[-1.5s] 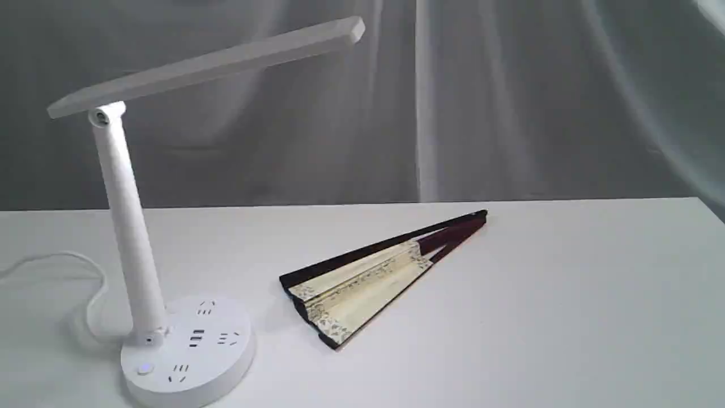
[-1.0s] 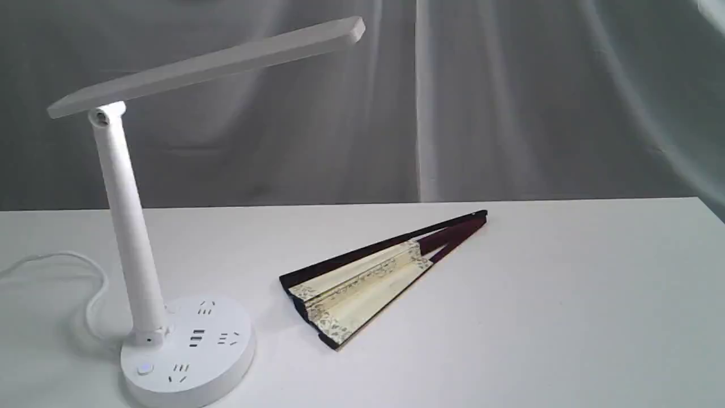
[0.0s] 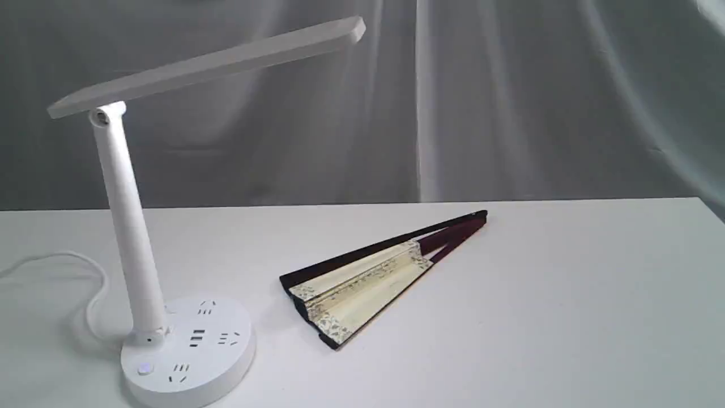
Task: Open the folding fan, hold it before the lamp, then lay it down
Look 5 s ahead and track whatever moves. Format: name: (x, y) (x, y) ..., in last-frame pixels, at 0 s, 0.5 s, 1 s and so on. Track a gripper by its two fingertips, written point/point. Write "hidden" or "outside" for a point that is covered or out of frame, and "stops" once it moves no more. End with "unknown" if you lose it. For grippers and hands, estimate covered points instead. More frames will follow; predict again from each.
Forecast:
robot's left gripper: outside outside outside outside/(5, 332) (84, 345)/(105, 343) (163, 372)/(183, 372) (201, 373)/(221, 372) (204, 360)/(224, 359) (196, 362)/(217, 360) (202, 364)/(223, 362) (202, 363)/(223, 362)
robot's right gripper: outside outside (716, 321)/outside (603, 268)/(643, 274) (505, 249)/(546, 253) (475, 227)/(511, 229) (478, 235)/(512, 234) (477, 231)/(511, 232) (466, 227)/(497, 223) (413, 222)/(438, 204) (386, 236)/(413, 212)

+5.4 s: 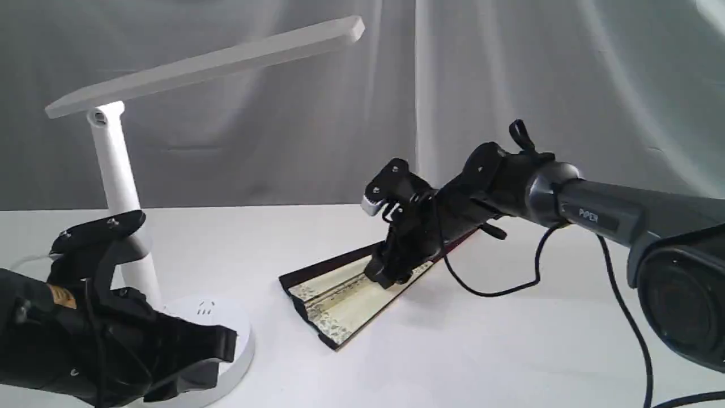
folding paper fan: (369, 278) (376, 275) (387, 294) (399, 312) (401, 316) (401, 316) (401, 316) (401, 316) (401, 311) (398, 285) (396, 260)
robot's left gripper: (202, 363)/(223, 362) (202, 369)/(223, 367) (202, 369)/(223, 367) (204, 369)/(225, 367) (206, 363)/(226, 366) (156, 292)/(167, 294) (178, 287)/(179, 288) (222, 329)/(223, 330) (245, 330)/(246, 331) (247, 334)/(248, 334) (231, 323)/(248, 332)
robot's right gripper: (371, 257)/(394, 228) (371, 272)/(391, 240) (397, 273)/(431, 253) (369, 280)/(408, 276) (420, 232)/(455, 239) (441, 228)/(470, 234) (438, 231)/(467, 240) (459, 246)/(481, 259) (442, 258)/(462, 270) (433, 281)/(451, 288) (429, 274)/(436, 278)

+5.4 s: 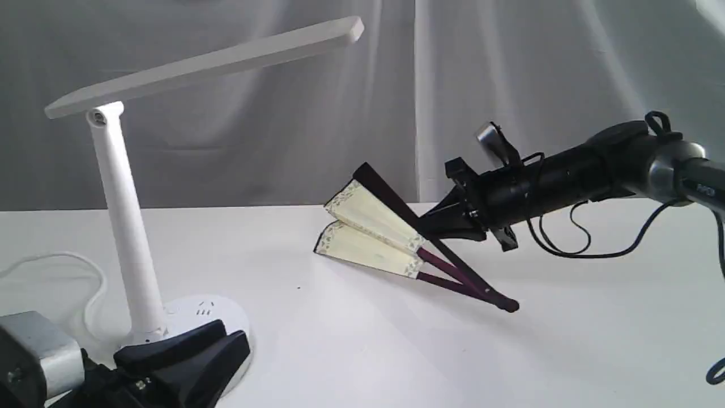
folding paper fan: (394, 239) (378, 242) (362, 245) (346, 248) (335, 262) (324, 276) (322, 277) (323, 278) (324, 278) (326, 284) (331, 300)
robot's left gripper: (229, 322)/(250, 333) (234, 351)/(248, 346) (246, 390)/(255, 350) (252, 366)/(256, 331) (279, 348)/(279, 312) (310, 331)/(312, 298) (316, 317)/(316, 299) (339, 315)/(339, 298) (338, 302)/(338, 297) (339, 308)/(339, 303) (355, 322)/(355, 319)
robot's right gripper: (418, 215)/(421, 218) (414, 201)/(416, 205) (413, 217)/(415, 221) (383, 224)/(385, 229) (371, 262)/(373, 267) (359, 264)/(360, 268) (359, 264)/(360, 268) (359, 262)/(361, 266) (360, 265)/(362, 269) (360, 273)/(362, 277) (356, 290)/(369, 309)

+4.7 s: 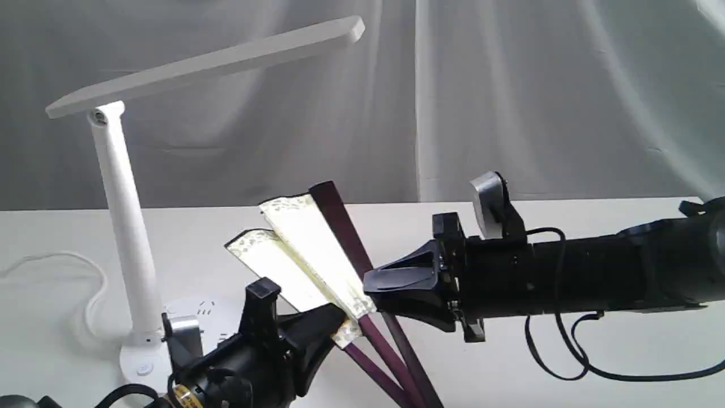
folding paper fan: (327, 289) (334, 307) (333, 304) (335, 300) (331, 296) (327, 297) (332, 284) (356, 268) (391, 267) (456, 282) (441, 271)
robot's left gripper: (345, 312)/(345, 309) (356, 328)/(356, 326) (352, 337)/(352, 335) (345, 350)/(346, 347) (333, 338)/(333, 336) (334, 336)/(335, 335) (334, 336)/(334, 335) (332, 328)/(332, 327) (338, 334)/(338, 334) (334, 325)/(334, 322) (333, 348)/(331, 297)
robot's right gripper: (357, 275)/(366, 290) (359, 300)/(371, 315) (369, 307)/(371, 311) (398, 293)/(401, 297) (402, 270)/(404, 275) (407, 268)/(410, 273) (461, 252)/(463, 258) (505, 244)/(506, 252) (539, 242)/(541, 249) (553, 232)/(553, 237) (527, 232)/(527, 238)

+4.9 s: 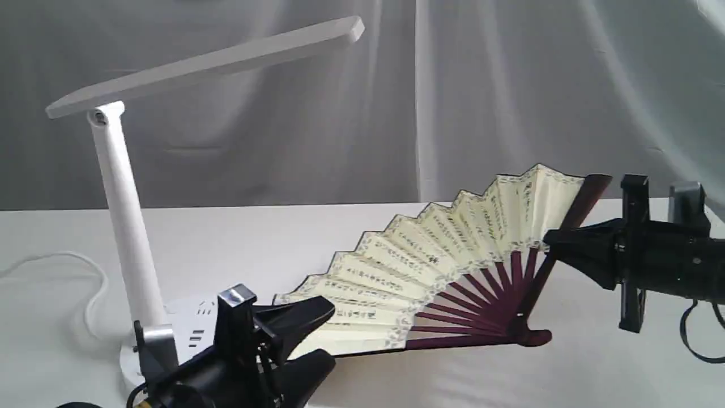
folding paper fan: (444, 277) (431, 248) (413, 228) (395, 221) (377, 222) (360, 206) (325, 201) (306, 172) (298, 157) (290, 143) (289, 138)
robot's left gripper: (333, 348)/(332, 298) (335, 349)/(333, 297) (338, 324)/(336, 274) (335, 283)/(334, 274) (329, 270)/(329, 269) (327, 269)/(326, 268) (282, 258)/(282, 257) (270, 236)/(270, 235) (260, 221)/(260, 220) (250, 206)/(250, 205) (248, 203)/(248, 202)
robot's right gripper: (536, 232)/(536, 237) (528, 201)/(528, 207) (533, 174)/(533, 180) (511, 172)/(512, 177) (511, 172)/(511, 178) (511, 161)/(511, 167) (498, 155)/(498, 161) (497, 129)/(497, 136) (493, 106)/(493, 113) (496, 89)/(495, 96) (497, 85)/(496, 92)

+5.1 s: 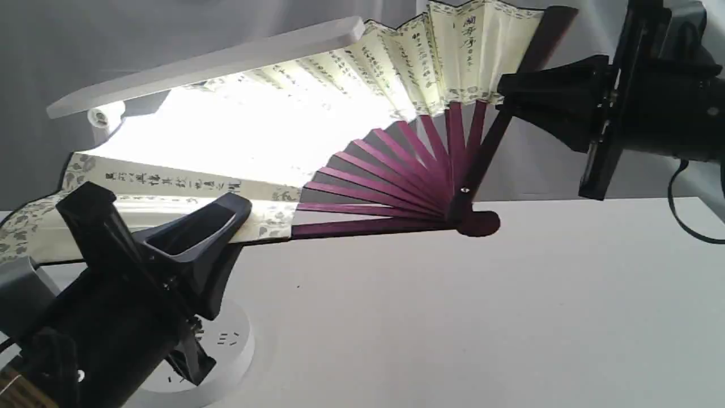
folding paper fan: (289, 138) (289, 138) (291, 146) (304, 182) (321, 216) (351, 239) (377, 262) (396, 289) (404, 311) (412, 320) (427, 320)
robot's left gripper: (248, 203)/(248, 202) (248, 203)/(248, 202) (250, 205)/(249, 204) (266, 236)/(266, 235) (292, 273)/(292, 272) (322, 283)/(322, 282) (344, 305)/(344, 304) (351, 333)/(351, 332) (366, 355)/(366, 354) (368, 360)/(368, 359) (396, 350)/(396, 349)
robot's right gripper: (497, 85)/(496, 92) (497, 85)/(496, 92) (497, 85)/(496, 92) (495, 121)/(495, 127) (488, 177)/(489, 183) (517, 196)/(518, 202) (531, 217)/(533, 223) (521, 259)/(523, 264) (526, 285)/(528, 290) (528, 290)/(531, 296) (551, 292)/(553, 298)

